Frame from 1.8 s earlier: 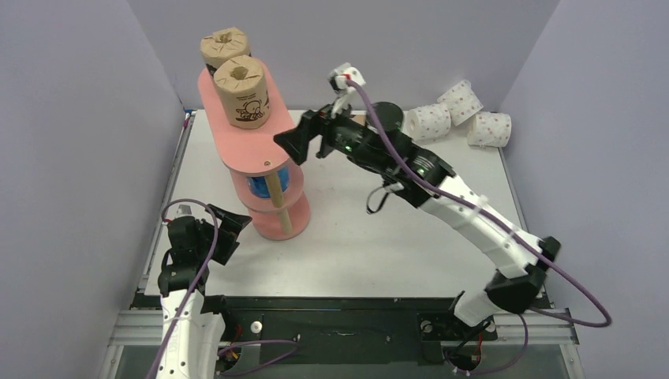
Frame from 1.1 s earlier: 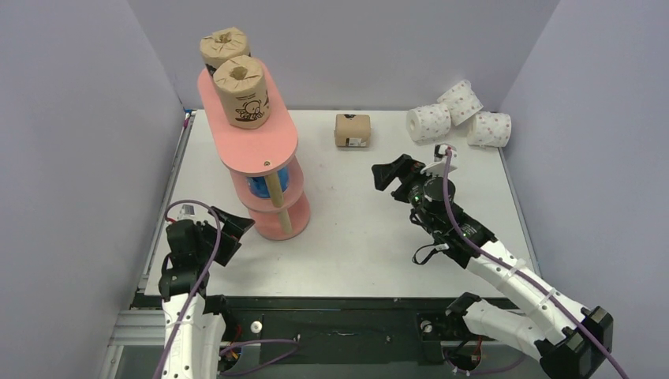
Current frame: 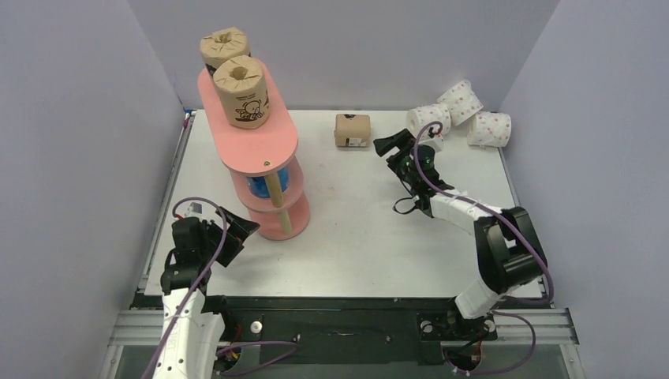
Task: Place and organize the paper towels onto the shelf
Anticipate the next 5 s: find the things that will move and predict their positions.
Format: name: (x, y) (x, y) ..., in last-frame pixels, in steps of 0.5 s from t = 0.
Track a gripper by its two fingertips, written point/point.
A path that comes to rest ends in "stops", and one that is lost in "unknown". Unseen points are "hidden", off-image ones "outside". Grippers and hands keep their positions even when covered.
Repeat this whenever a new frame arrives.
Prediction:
robot's left gripper: (242, 245)/(257, 224) (230, 239)/(241, 214) (232, 232)/(240, 206) (232, 232)/(243, 207) (232, 233)/(243, 207) (233, 232)/(244, 207) (235, 235)/(245, 209) stops
robot's right gripper: (377, 141)/(392, 156) (380, 116)/(393, 132) (388, 103)/(401, 119) (375, 97)/(388, 111) (358, 110)/(373, 123) (354, 127)/(367, 140) (343, 141)/(356, 154) (351, 127)/(366, 142) (356, 132)/(369, 148) (350, 129)/(362, 143) (345, 132)/(357, 147)

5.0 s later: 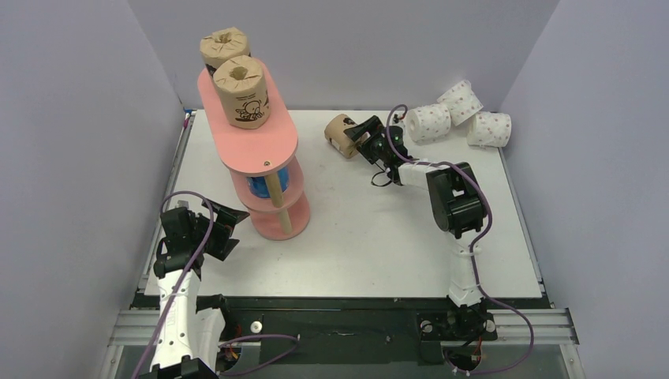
brown wrapped paper roll: (345, 136) (345, 136) (345, 137) (364, 160) (374, 169) (376, 171) (376, 170) (373, 170) (382, 175) (390, 196) (381, 240)
robot's left gripper: (237, 239)/(247, 213) (237, 239)/(247, 213) (237, 238)/(247, 212) (239, 237)/(249, 212) (244, 239)/(252, 214) (244, 239)/(252, 215) (245, 243)/(253, 219) (245, 245)/(254, 220) (244, 245)/(253, 220) (246, 247)/(255, 224) (247, 251)/(256, 228)
robot's right gripper: (345, 132)/(357, 147) (344, 131)/(354, 145) (346, 136)/(352, 143) (367, 138)/(375, 144) (380, 179)/(405, 187) (379, 175)/(395, 191) (378, 173)/(387, 185) (376, 166)/(383, 175) (381, 170)/(386, 176) (387, 191)/(395, 192) (371, 250)/(379, 245)

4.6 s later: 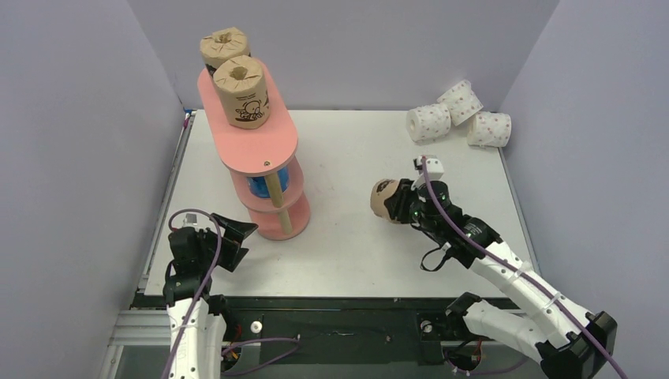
brown wrapped paper roll: (391, 199) (380, 244) (376, 250) (373, 254) (373, 254) (373, 250) (372, 225) (372, 199) (364, 172) (313, 141) (286, 133)
robot's right gripper: (386, 202)/(394, 202) (369, 252)/(377, 248) (359, 257)/(379, 244) (387, 221)/(417, 222) (380, 236)/(404, 238) (377, 242)/(396, 244) (378, 246)/(392, 247) (385, 237)/(396, 237) (381, 162)/(392, 162) (324, 132)/(336, 130) (297, 123)/(309, 122)

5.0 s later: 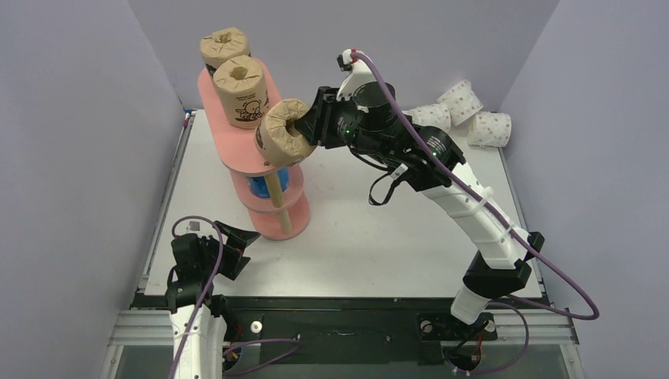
brown wrapped paper roll: (285, 133) (274, 130) (266, 128) (259, 127) (255, 127) (255, 127) (255, 127) (255, 127) (255, 126) (255, 123) (255, 120)
robot's right gripper: (297, 123)/(309, 122) (285, 118)/(297, 118) (279, 117)/(292, 116) (274, 113)/(292, 113) (267, 114)/(293, 114) (288, 140)/(319, 130) (272, 163)/(304, 146) (264, 162)/(298, 144) (253, 155)/(287, 138) (252, 150)/(286, 135) (252, 145)/(286, 132)

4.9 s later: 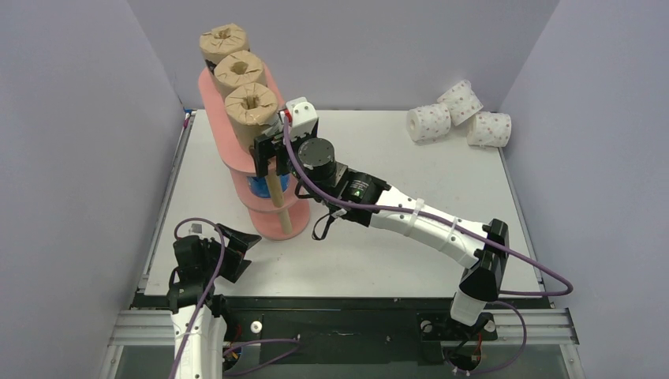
robot's left gripper: (249, 260)/(259, 237) (250, 262)/(259, 238) (249, 262)/(259, 238) (244, 259)/(255, 234) (239, 254)/(250, 228) stops
robot's right gripper: (252, 146)/(286, 133) (249, 144)/(283, 131) (261, 149)/(296, 133) (330, 69)/(338, 72) (300, 66)/(303, 69) (280, 55)/(282, 58) (267, 69)/(269, 73) (260, 82)/(263, 85) (285, 79)/(287, 82) (299, 96)/(300, 97) (287, 122)/(288, 123)

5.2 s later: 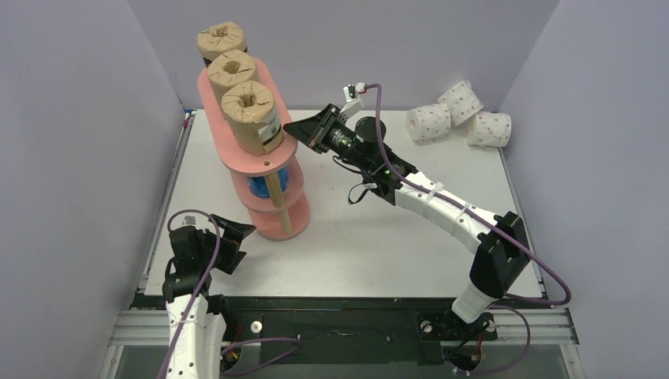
robot's right gripper: (284, 126)/(286, 127) (279, 131)/(281, 132) (278, 133)/(279, 133) (340, 120)/(349, 124) (389, 188)/(404, 193) (432, 180)/(445, 193) (450, 139)/(458, 157) (492, 108)/(500, 127) (484, 107)/(493, 125) (454, 102)/(463, 120) (449, 107)/(459, 124)

